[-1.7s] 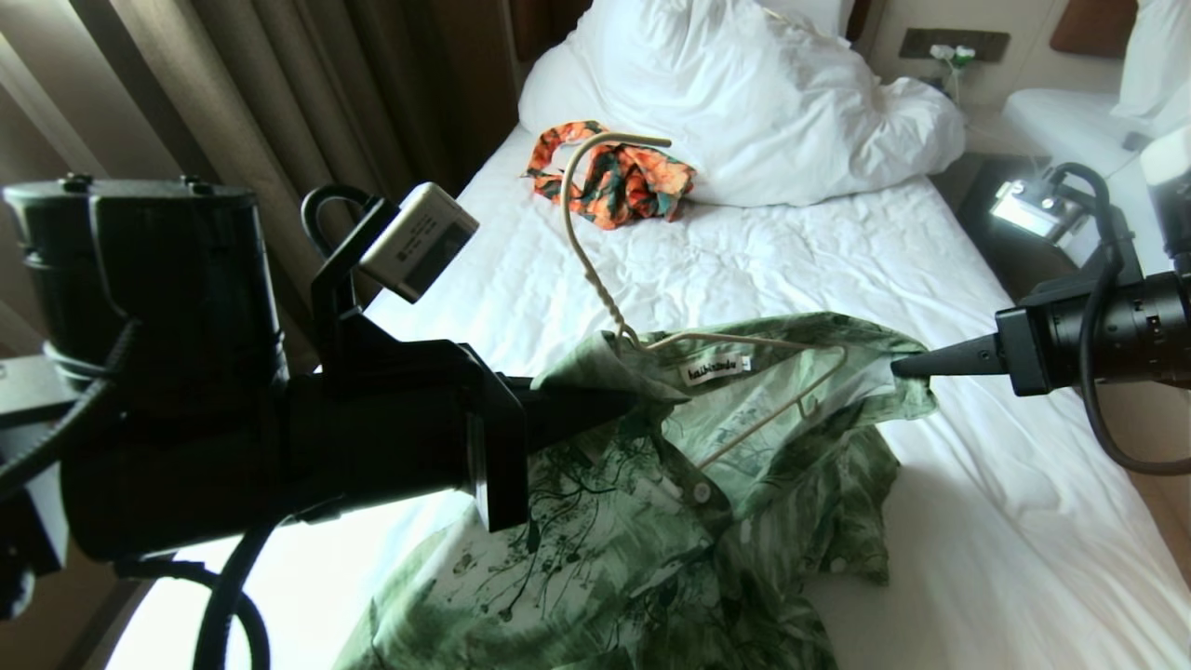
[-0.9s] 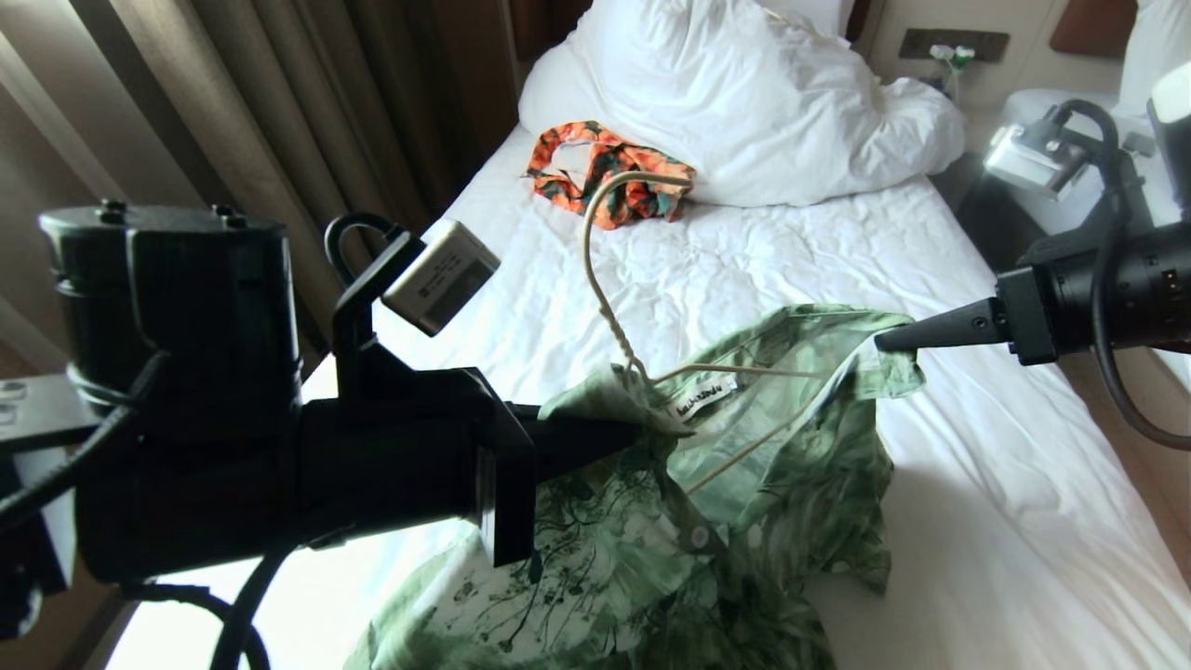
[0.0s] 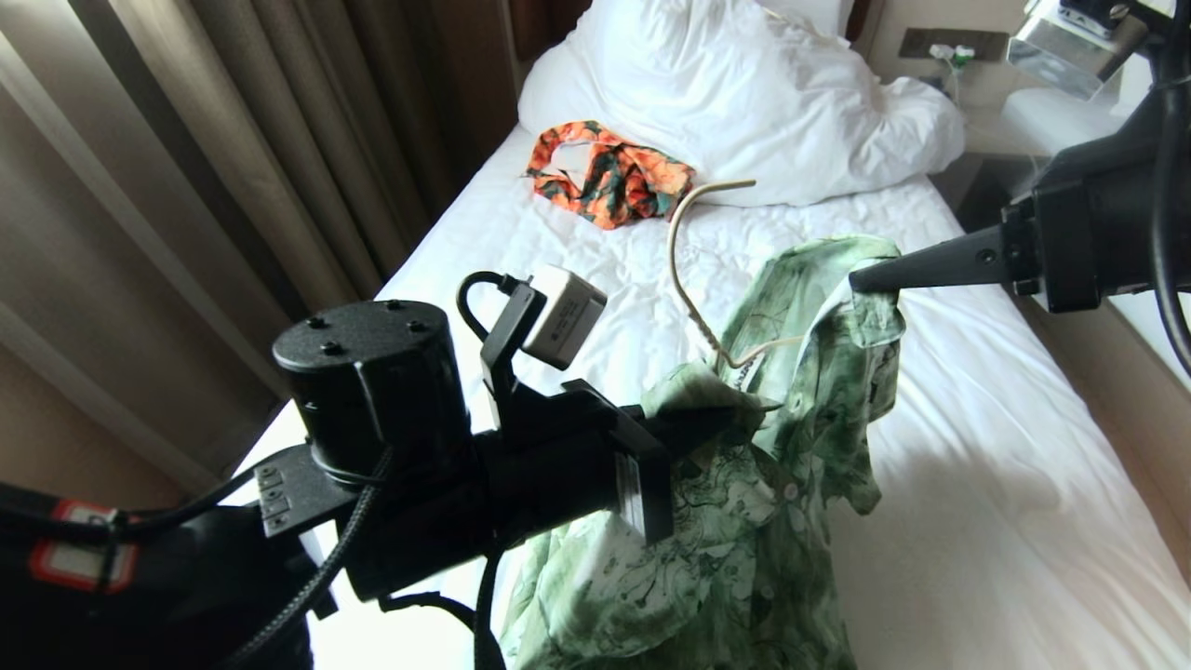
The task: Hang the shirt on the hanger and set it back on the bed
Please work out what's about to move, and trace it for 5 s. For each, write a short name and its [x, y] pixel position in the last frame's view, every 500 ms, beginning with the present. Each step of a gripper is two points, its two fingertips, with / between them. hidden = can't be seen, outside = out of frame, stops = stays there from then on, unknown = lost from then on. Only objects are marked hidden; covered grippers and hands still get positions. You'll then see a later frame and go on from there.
green floral shirt: [717, 502] [734, 489] [752, 459] [753, 431] [750, 427] [748, 422] [752, 422] [780, 362] [763, 405] [754, 428] [748, 433]
beige wire hanger: [718, 406] [755, 357] [764, 302] [758, 245] [761, 233] [769, 225] [784, 227] [818, 115] [809, 195] [803, 238] [797, 244]
robot's left gripper: [723, 409]/[729, 413] [759, 344]/[766, 347] [762, 270]/[770, 271] [754, 220]/[762, 221] [748, 199]/[757, 199] [765, 203]/[774, 203] [790, 209]/[800, 209] [805, 93]/[816, 91] [806, 223]/[816, 224] stops
robot's right gripper: [856, 280]/[857, 280] [869, 303]/[870, 302] [920, 296]/[920, 295] [927, 286]/[925, 274] [1035, 137]/[1003, 159] [1070, 9]/[1068, 10] [877, 59]/[890, 47] [796, 95]/[860, 33] [689, 43]/outside [659, 121]/[768, 34] [649, 135]/[709, 86]

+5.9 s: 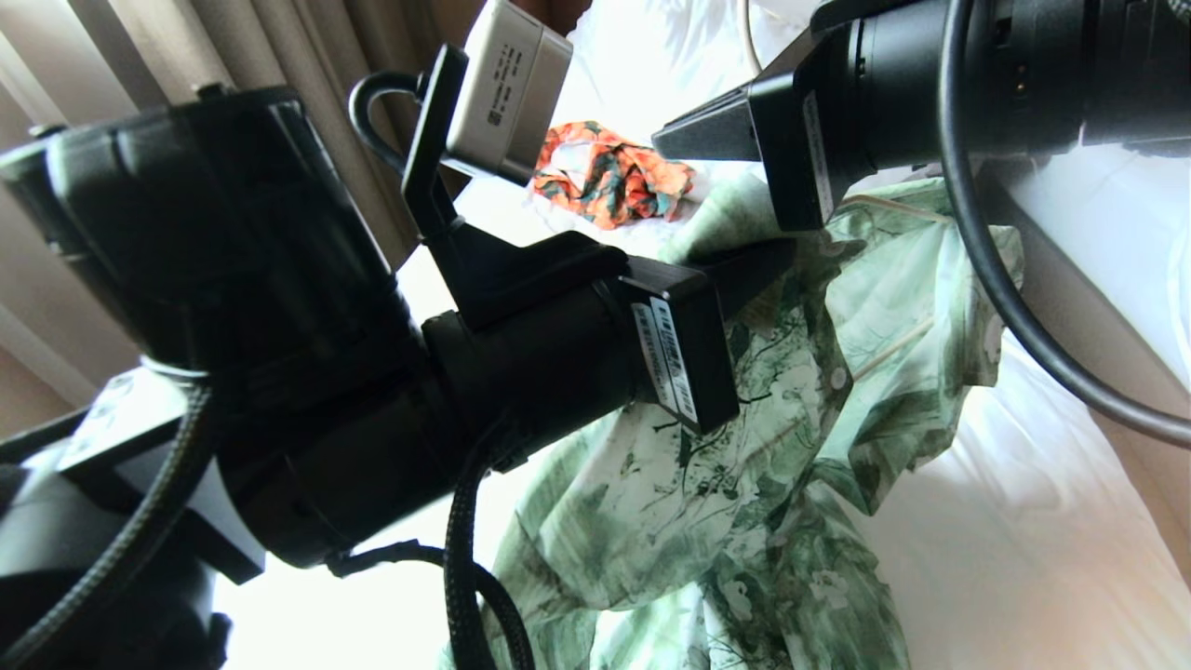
green floral shirt: [735, 447] [721, 446] [708, 435] [714, 417] [750, 391] [770, 356] [783, 321] [796, 312] [807, 323] [809, 335] [804, 341]
beige wire hanger: [778, 261] [786, 255] [797, 249] [831, 232] [884, 192] [910, 139] [920, 108] [931, 110] [936, 120] [930, 139] [921, 151]
robot's left gripper: [780, 263]/[790, 265] [699, 251]/[798, 275] [589, 223]/[681, 239] [488, 215]/[490, 215] [296, 211]/[297, 211] [187, 261]/[188, 261] [164, 262]/[165, 261] [216, 280]/[217, 280] [410, 293]/[423, 294] [487, 352]/[545, 363] [522, 339]/[595, 359]
robot's right gripper: [667, 128]/[675, 122] [683, 117]/[689, 111] [715, 109]/[722, 104] [761, 84]/[767, 81] [834, 37]/[840, 33] outside outside outside outside [891, 13]/[899, 10] [887, 27]/[894, 23]

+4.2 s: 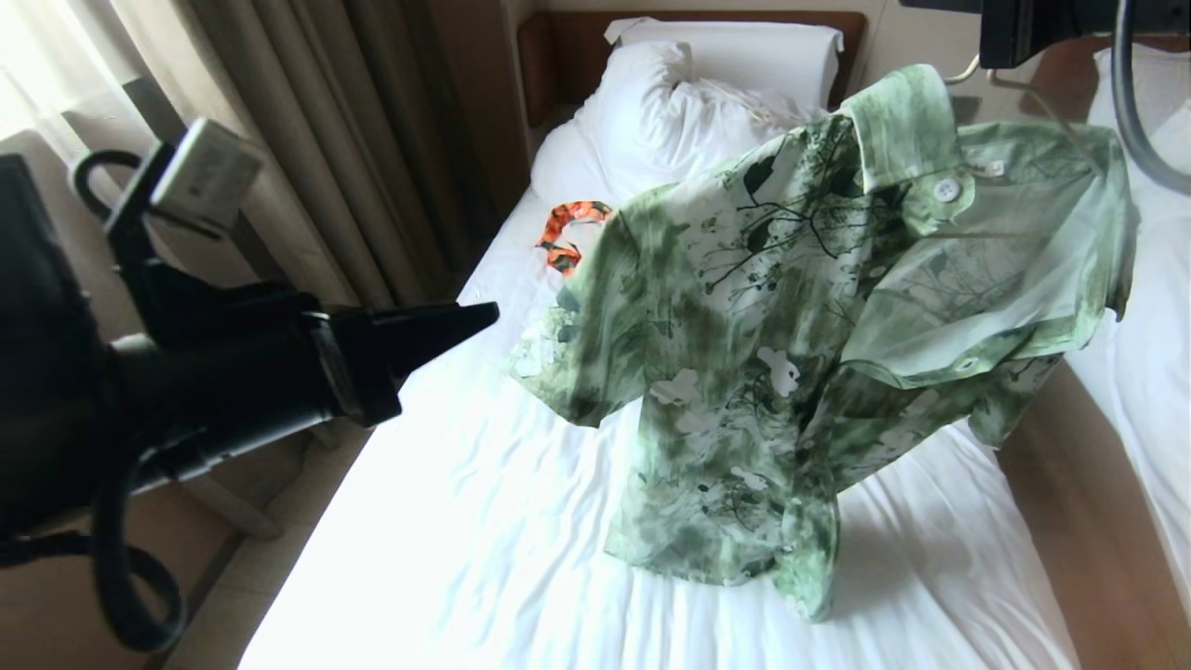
green floral shirt: [811, 328] [808, 340] [803, 343] [800, 348] [793, 357] [796, 364] [803, 363] [810, 363] [819, 357] [817, 324] [805, 278]
beige wire hanger: [938, 127] [924, 147] [920, 154] [918, 163] [912, 171] [915, 171] [920, 168] [925, 170] [927, 167] [924, 123] [909, 77]
robot's left gripper: [457, 314]/[494, 320] [505, 337]/[572, 351] [534, 337]/[610, 361] [569, 335]/[615, 350] [558, 342]/[559, 343] [540, 367]/[541, 368] [543, 384]/[544, 384] [527, 368]/[550, 372] [460, 370]/[508, 379] [378, 434]/[379, 434] [295, 479]/[297, 479]
robot's right gripper: outside [890, 22]/[897, 19] [884, 33]/[891, 30] [880, 40]/[886, 36] [880, 50]/[887, 47] [893, 50]/[900, 46] [906, 46]/[913, 42] [911, 53]/[917, 50] [910, 54]/[916, 51] outside outside

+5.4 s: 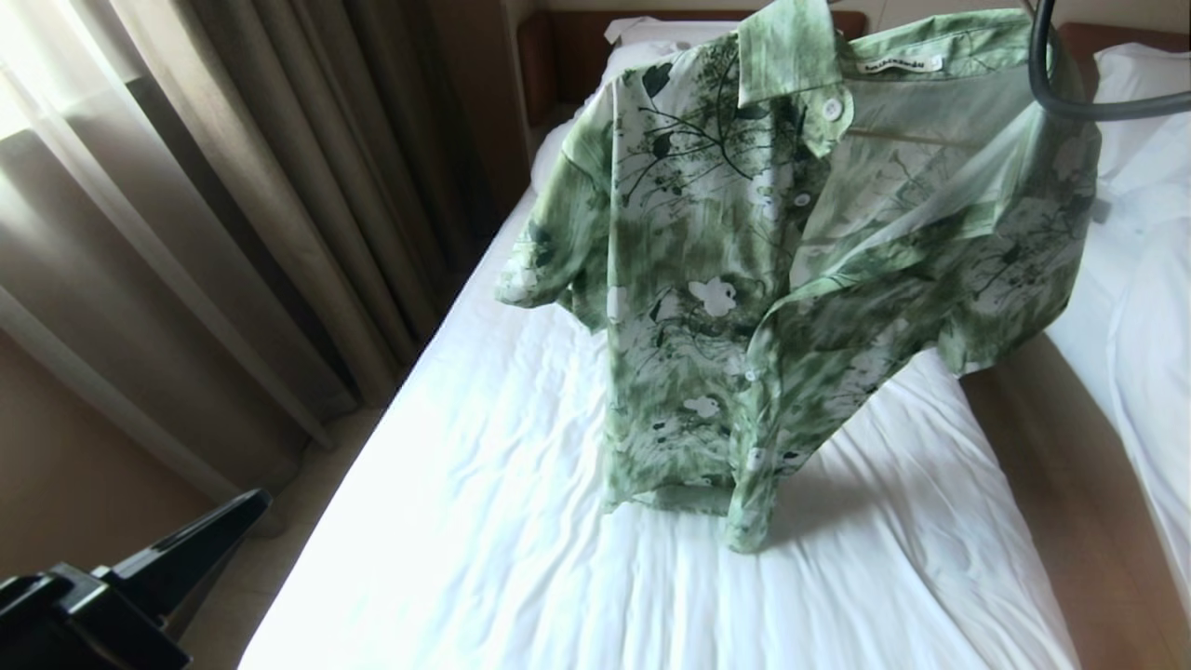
green floral shirt: [796, 242] [796, 244] [796, 246] [787, 281] [778, 316] [762, 338] [741, 351] [734, 357] [728, 350] [705, 325] [744, 352]
beige wire hanger: [897, 41] [897, 41] [897, 41] [872, 97] [847, 153] [808, 185] [777, 209] [769, 217] [767, 218] [754, 214] [748, 217]
robot's left gripper: [268, 500]/[270, 500] [266, 511]/[267, 511] [273, 506]/[274, 506] [310, 382]/[311, 382] [503, 275]/[504, 274] [635, 261]/[666, 253] [636, 257]/[712, 234] [649, 250]/[711, 232] [604, 228]/[606, 228] [425, 215]/[426, 214] [411, 250]/[415, 249]
robot's right gripper: outside outside outside outside [846, 20]/[853, 18] [802, 61]/[809, 59] [764, 93]/[770, 90] [751, 103]/[757, 100] [751, 107]/[758, 104] [757, 116]/[763, 113] [754, 120]/[760, 117]

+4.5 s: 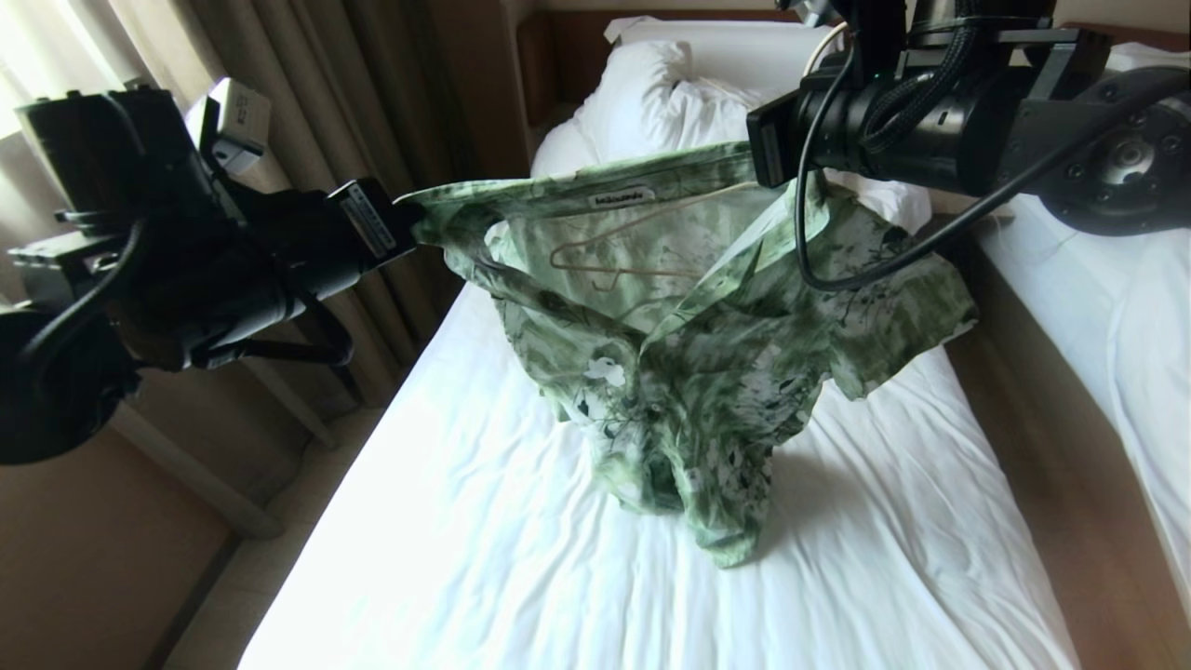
green floral shirt: [703, 324] [747, 355] [791, 385] [785, 440] [792, 478] [800, 488] stops
beige wire hanger: [754, 214] [747, 217] [741, 220] [724, 246] [738, 347] [811, 486] [822, 506] [820, 497] [830, 491] [856, 501] [861, 510]
robot's left gripper: [420, 218]/[421, 218] [411, 251]/[416, 249] [393, 281]/[438, 262] [373, 322]/[375, 321] [336, 359]/[337, 358] [336, 400]/[337, 399] [329, 413]/[330, 413] [324, 417]/[326, 416] [316, 427]/[318, 426] [316, 433]/[318, 433] [322, 439]/[323, 439]
robot's right gripper: [757, 116]/[764, 113] [754, 120]/[760, 117] [739, 132]/[745, 129] [728, 154]/[734, 151] [723, 248]/[729, 248] [787, 409]/[792, 408] [797, 435]/[801, 434] [789, 451]/[828, 438] [810, 487]/[868, 461] [858, 514]/[923, 472] [915, 564]/[976, 504]

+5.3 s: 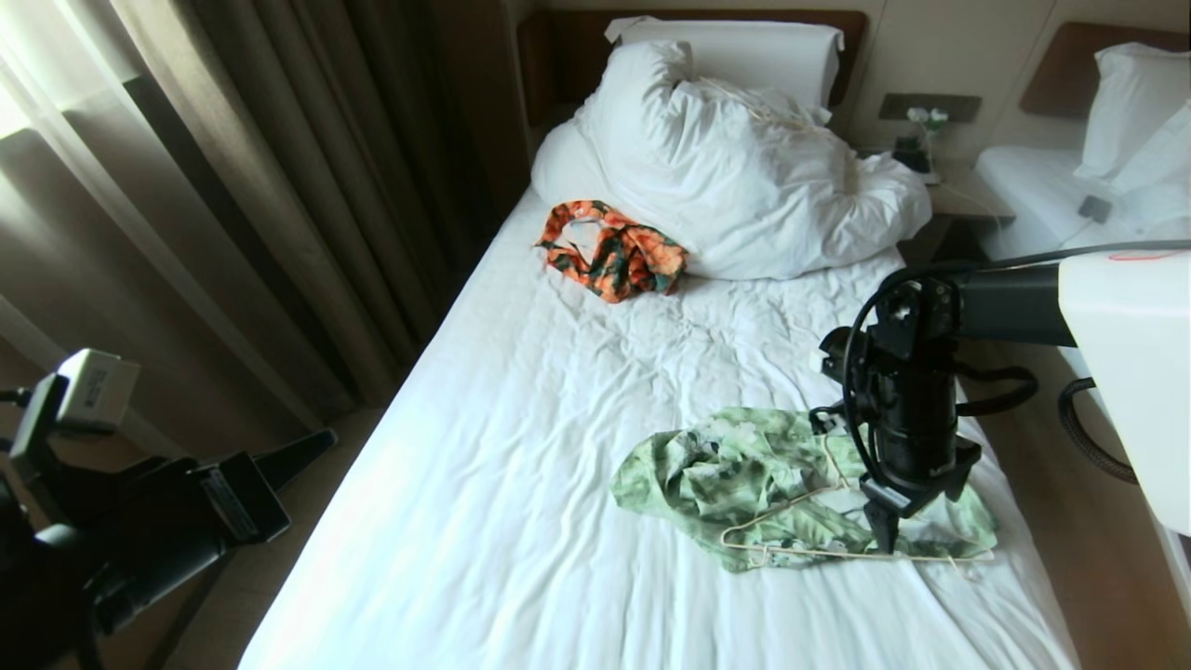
robot's left gripper: [331, 441]/[332, 441] [311, 449]/[312, 448] [230, 477]/[231, 476] outside outside outside outside outside outside outside outside
robot's right gripper: [894, 552]/[957, 495] [881, 501]/[920, 482] [860, 418]/[861, 418] [1074, 314]/[1076, 314] outside outside outside outside outside outside outside

